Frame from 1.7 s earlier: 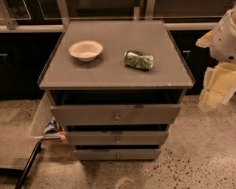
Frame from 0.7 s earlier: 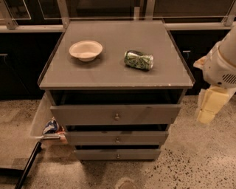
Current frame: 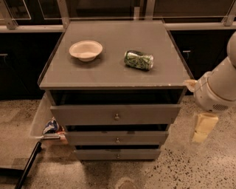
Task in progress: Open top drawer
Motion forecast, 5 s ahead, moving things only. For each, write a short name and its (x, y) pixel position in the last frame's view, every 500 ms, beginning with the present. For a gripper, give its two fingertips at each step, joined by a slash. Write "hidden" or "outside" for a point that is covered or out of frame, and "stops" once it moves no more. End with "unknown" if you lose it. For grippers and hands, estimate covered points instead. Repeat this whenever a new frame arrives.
robot gripper: (184, 82)/(197, 142) (178, 85)/(197, 143) (174, 89)/(193, 144) (170, 94)/(188, 146) (165, 98)/(180, 147) (159, 100)/(172, 147) (155, 100)/(166, 146) (153, 98)/(162, 144) (152, 96)/(160, 143) (149, 95)/(156, 140) (147, 95)/(155, 138)

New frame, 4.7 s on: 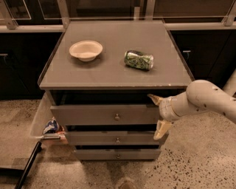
grey drawer with metal knob: (116, 109) (116, 109) (116, 109) (116, 109) (115, 110) (115, 111) (115, 112) stops
robot gripper: (148, 95)/(155, 139) (147, 95)/(154, 137) (146, 95)/(154, 135) (146, 97)/(152, 132) (145, 103)/(147, 124) (146, 105)/(147, 123) (147, 108)/(147, 123) (147, 109)/(147, 123) stops

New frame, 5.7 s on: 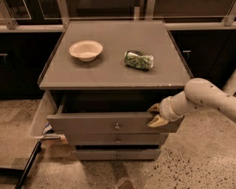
grey drawer with metal knob: (115, 114) (115, 116) (115, 119) (115, 119) (115, 119) (115, 120) (115, 121) (115, 122) stops
robot gripper: (147, 111)/(148, 125) (148, 113)/(150, 133) (151, 119)/(152, 133) (151, 119)/(152, 134) (151, 119)/(152, 134) (151, 120)/(152, 134) (152, 122)/(152, 137) (152, 124)/(153, 139) (152, 123)/(153, 138) (153, 122)/(155, 142) (154, 125)/(156, 145)

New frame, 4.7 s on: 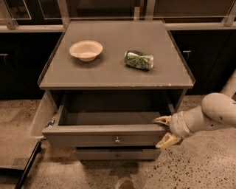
grey drawer with metal knob: (115, 121) (115, 124) (115, 125) (115, 125) (115, 125) (115, 125) (115, 127) stops
robot gripper: (153, 121)/(156, 146) (154, 127)/(156, 145) (155, 130)/(156, 145) (155, 130)/(156, 145) (154, 130)/(156, 145) (154, 130)/(157, 150) (155, 132)/(159, 152) (156, 133)/(158, 148) (156, 133)/(158, 149) (157, 134)/(158, 149) (156, 134)/(159, 154)

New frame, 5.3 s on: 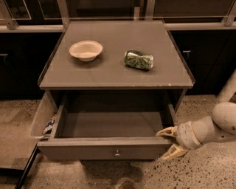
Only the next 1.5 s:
robot gripper: (156, 135)/(161, 158) (157, 126)/(167, 163) (158, 118)/(173, 167) (159, 108)/(177, 161)

